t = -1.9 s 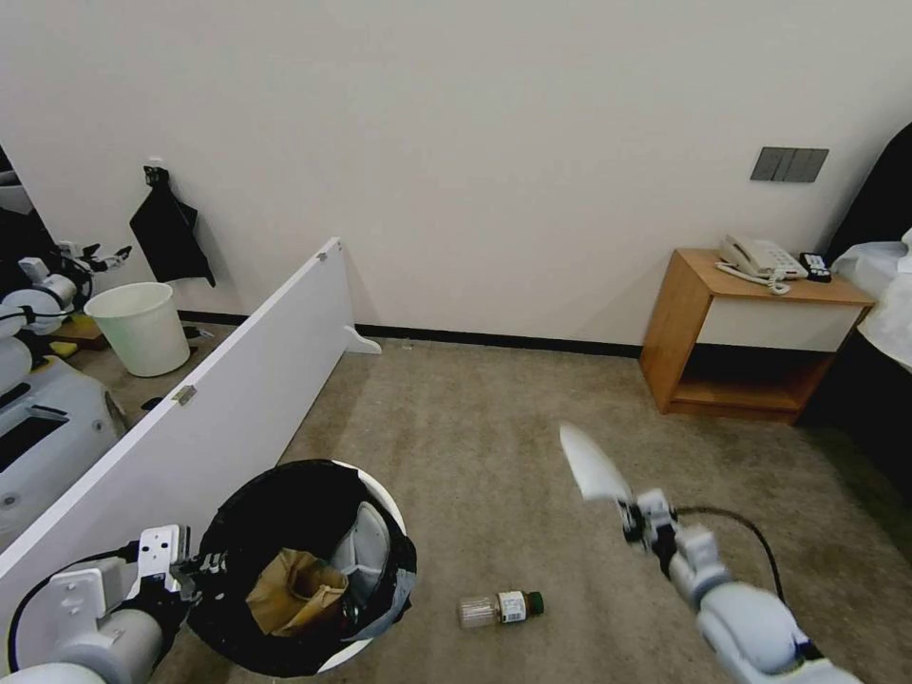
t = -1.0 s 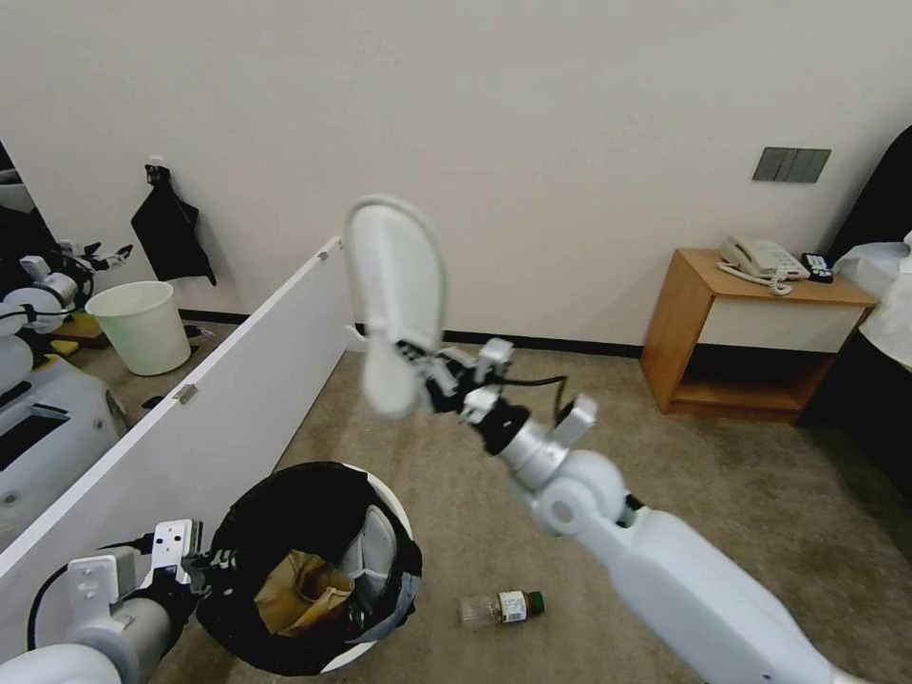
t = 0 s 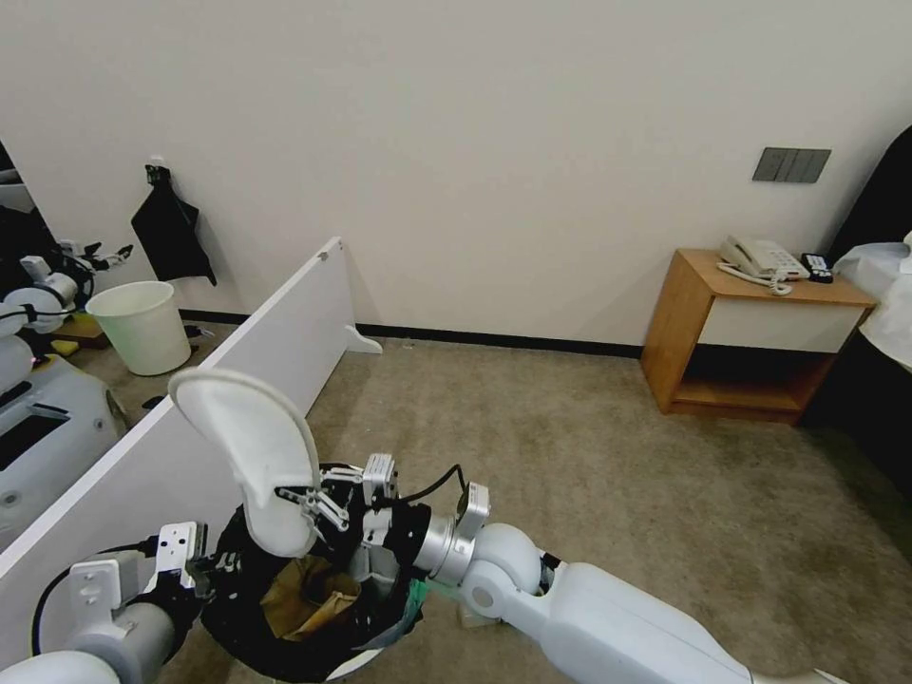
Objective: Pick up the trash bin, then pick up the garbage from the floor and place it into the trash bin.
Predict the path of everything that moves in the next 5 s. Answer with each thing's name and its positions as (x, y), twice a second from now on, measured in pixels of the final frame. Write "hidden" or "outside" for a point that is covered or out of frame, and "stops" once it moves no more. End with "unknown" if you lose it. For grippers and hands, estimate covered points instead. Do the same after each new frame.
white slipper: (256, 455) (269, 471) (282, 487) (295, 503) (300, 518) (305, 534) (310, 543) (314, 544) (319, 545) (319, 545) (311, 545)
robot's right gripper: (278, 486) (297, 498) (307, 495) (320, 492) (338, 509) (352, 515) (368, 523) (377, 508) (361, 503) (402, 437) (504, 382)

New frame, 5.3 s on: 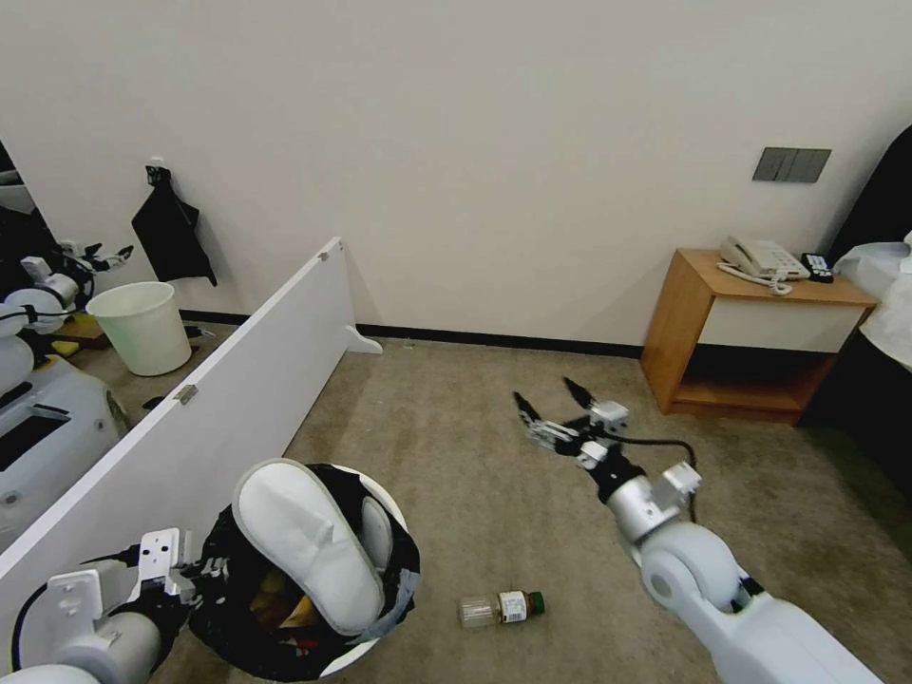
white slipper: (306, 544) (290, 549) (288, 554) (292, 555) (293, 553) (294, 555) (297, 557) stops
robot's left gripper: (221, 557) (201, 569) (204, 575) (205, 575) (206, 573) (207, 575) (210, 571) stops
robot's right gripper: (554, 400) (637, 475) (647, 502) (647, 504) (647, 503) (642, 503) (565, 535) (559, 574) (550, 591) (546, 590) (509, 574)

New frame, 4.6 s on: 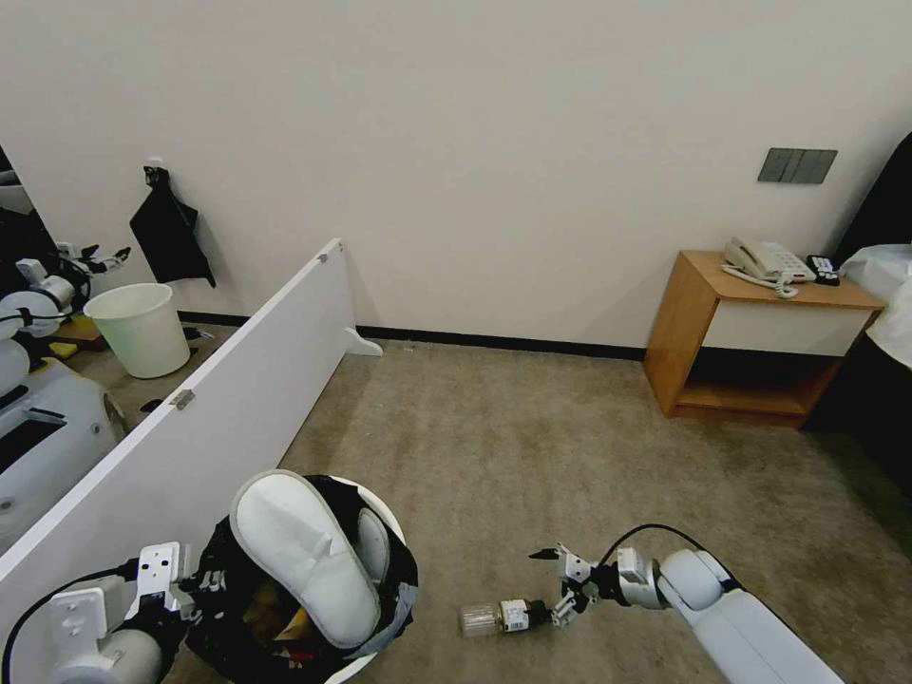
robot's right gripper: (539, 584) (503, 576) (494, 595) (498, 611) (502, 615) (502, 620) (516, 627) (526, 632) (529, 623) stops

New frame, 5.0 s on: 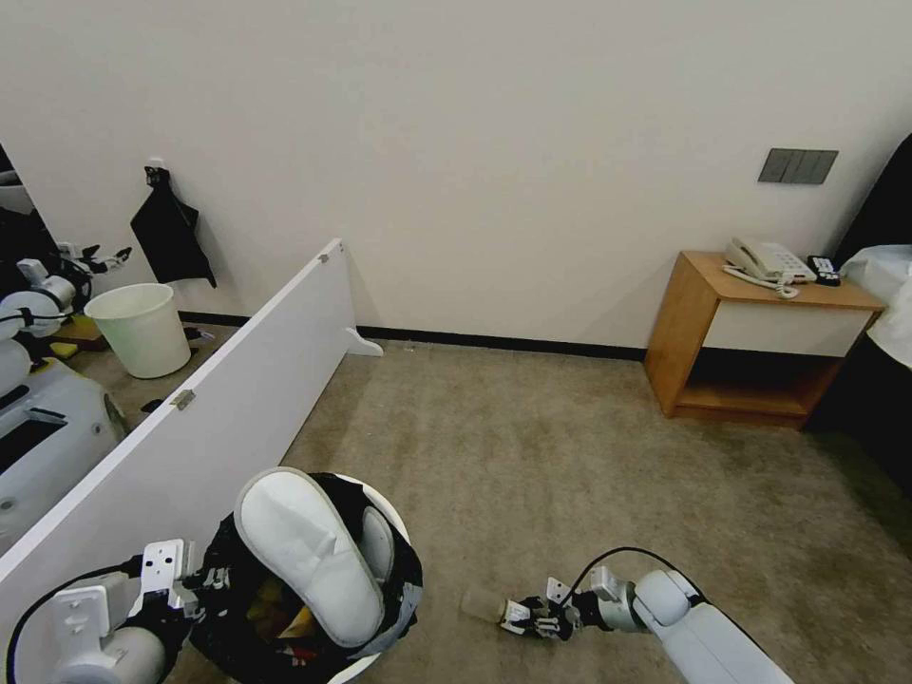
white trash bin with black liner: (308, 580) (308, 581) (313, 581) (321, 579) (328, 576) stops
white slipper: (308, 553) (309, 554) (315, 554) (323, 551) (331, 548) stops
clear plastic bottle with green cap: (504, 611) (512, 596) (520, 507) (528, 421) (501, 370) (421, 386) (351, 436) (335, 486) (335, 505) (335, 513) (330, 540)
robot's left gripper: (222, 566) (223, 566) (225, 566) (233, 564) (249, 550) stops
robot's right gripper: (527, 617) (534, 612) (545, 568) (549, 473) (553, 404) (455, 411) (384, 469) (369, 524) (372, 533) (369, 533) (366, 547)

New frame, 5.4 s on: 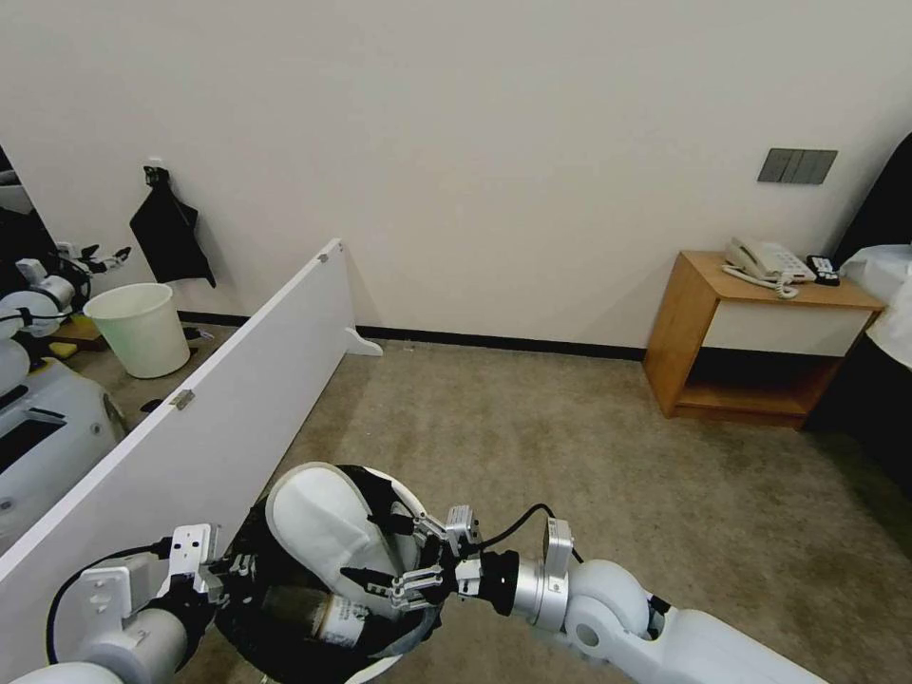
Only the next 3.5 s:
white trash bin with black liner: (332, 576) (329, 574) (326, 572) (321, 564) (317, 560) (317, 563) (320, 567) (322, 571)
robot's left gripper: (251, 552) (251, 554) (247, 552) (240, 542) (233, 543) (232, 542) (233, 545) (234, 549)
robot's right gripper: (374, 551) (379, 551) (452, 432) (598, 387) (666, 440) (695, 478) (710, 490) (712, 494)

